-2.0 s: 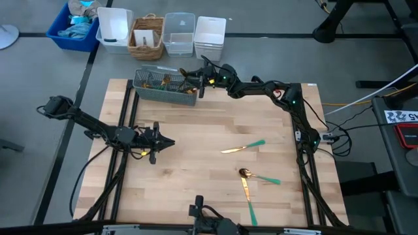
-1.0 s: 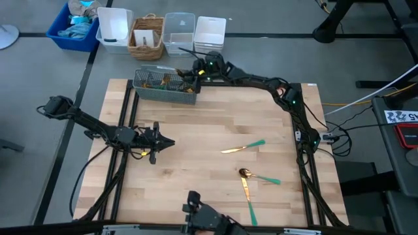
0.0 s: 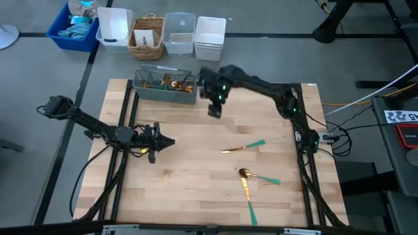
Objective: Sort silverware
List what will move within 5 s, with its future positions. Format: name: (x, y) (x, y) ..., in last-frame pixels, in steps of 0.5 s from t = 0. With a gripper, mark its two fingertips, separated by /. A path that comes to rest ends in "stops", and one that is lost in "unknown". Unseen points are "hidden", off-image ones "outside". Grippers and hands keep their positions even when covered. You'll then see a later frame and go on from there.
robot's left gripper: (175, 142)/(175, 143) (186, 145)/(186, 146) (207, 151)/(207, 152) (229, 164)/(230, 165) (232, 166)/(234, 168) (237, 170)/(240, 172) (237, 168)/(240, 170) (240, 171)/(244, 173) stops
robot's right gripper: (211, 114)/(212, 109) (220, 136)/(220, 130) (235, 144)/(236, 137) (254, 164)/(254, 156) (261, 174)/(260, 167) (260, 174)/(259, 167) (260, 174)/(259, 167) (260, 174)/(259, 167) (261, 175)/(261, 168) (260, 183)/(261, 176) (257, 179)/(258, 173)

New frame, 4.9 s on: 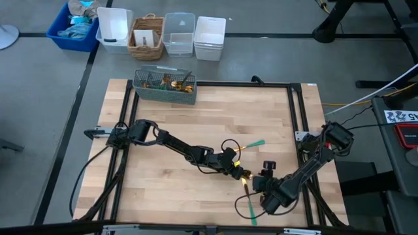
gold spoon with green handle: (261, 178) (260, 178) (257, 178) (241, 162) (224, 147) (206, 126) (203, 122) (206, 125) (205, 125) stops
robot's left gripper: (240, 171)/(244, 173) (240, 174)/(243, 176) (237, 173)/(239, 177) (221, 147)/(224, 152) (178, 119)/(182, 124) (163, 122)/(166, 127) (178, 117)/(182, 122) (193, 118)/(193, 124) (196, 115)/(195, 122) (203, 120)/(202, 127) (203, 123)/(203, 125)
robot's right gripper: (259, 180)/(259, 173) (257, 177)/(257, 174) (254, 175)/(254, 174) (243, 159)/(243, 159) (225, 145)/(225, 144) (200, 120)/(200, 119) (197, 117)/(197, 116) (205, 128)/(204, 127) stops

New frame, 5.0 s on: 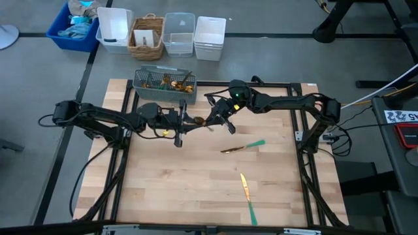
gold spoon with green handle: (203, 124) (202, 123) (201, 117) (198, 102) (188, 80) (186, 80) (186, 83) (185, 84) (184, 85) stops
robot's left gripper: (203, 123)/(203, 125) (203, 124)/(203, 124) (203, 122)/(203, 122) (201, 109)/(201, 110) (191, 78)/(191, 78) (187, 80)/(187, 80) (190, 86)/(191, 87) (188, 81)/(191, 84) (192, 95)/(193, 99) (197, 117)/(197, 122) (197, 125)/(197, 130)
robot's right gripper: (203, 126)/(203, 125) (202, 124)/(202, 124) (201, 120)/(199, 115) (216, 105)/(216, 100) (226, 117)/(226, 112) (226, 123)/(225, 118) (225, 131)/(224, 125) (231, 141)/(229, 135) (241, 154)/(240, 149) (247, 146)/(247, 140) (246, 149)/(246, 144)

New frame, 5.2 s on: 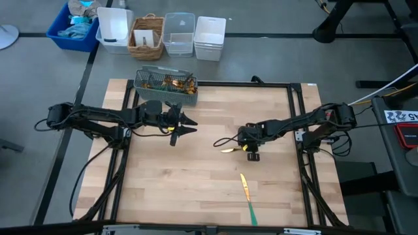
gold knife with green handle: (244, 147) (243, 146) (242, 146) (240, 147) (230, 141) (219, 136) (212, 128) (212, 118) (212, 118) (212, 118) (209, 114)
robot's left gripper: (198, 125)/(197, 130) (197, 126)/(197, 131) (197, 126)/(196, 131) (197, 126)/(196, 131) (197, 126)/(196, 131) (185, 114)/(185, 119) (183, 120)/(184, 124) (199, 116)/(200, 120) (205, 114)/(206, 118) (204, 109)/(206, 113) (204, 106)/(205, 109)
robot's right gripper: (245, 148)/(245, 145) (244, 149)/(244, 146) (244, 149)/(244, 148) (241, 149)/(241, 148) (233, 148)/(233, 147) (217, 141)/(217, 139) (209, 128)/(209, 126) (211, 118)/(212, 116) stops

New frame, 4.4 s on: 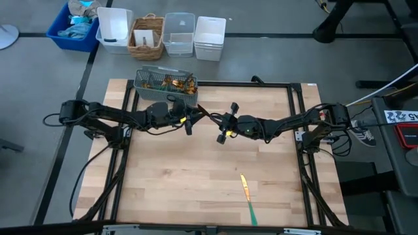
gold knife with green handle: (212, 118) (210, 115) (207, 112) (204, 108) (180, 91) (170, 84) stops
robot's left gripper: (204, 110)/(206, 114) (203, 105)/(205, 109) (205, 108)/(205, 109) (199, 98)/(199, 98) (166, 75)/(166, 75) (168, 76)/(168, 76) (174, 83)/(175, 84) (172, 80)/(176, 84) (175, 106)/(177, 110) (183, 141)/(183, 146) (190, 154)/(189, 160)
robot's right gripper: (211, 118)/(212, 116) (211, 118)/(212, 116) (211, 118)/(212, 116) (211, 117)/(212, 115) (219, 121)/(220, 119) (218, 128)/(219, 126) (221, 140)/(221, 139) (229, 160)/(229, 156) (237, 182)/(238, 179) (251, 199)/(254, 196) (248, 203)/(251, 200)

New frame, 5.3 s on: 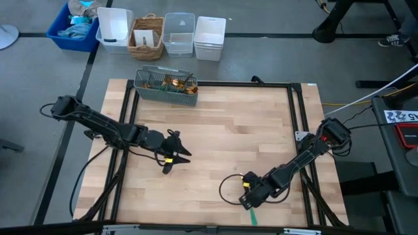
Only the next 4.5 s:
gold knife with green handle: (249, 200) (249, 200) (249, 199) (248, 198) (243, 194) (240, 192) stops
robot's right gripper: (246, 201)/(250, 198) (246, 199)/(250, 196) (246, 200)/(250, 197) (250, 196)/(251, 195) (246, 193)/(246, 193) (243, 190)/(243, 189) (245, 191)/(245, 191) (240, 196)/(243, 192) (240, 197)/(242, 194) (242, 199)/(244, 197)

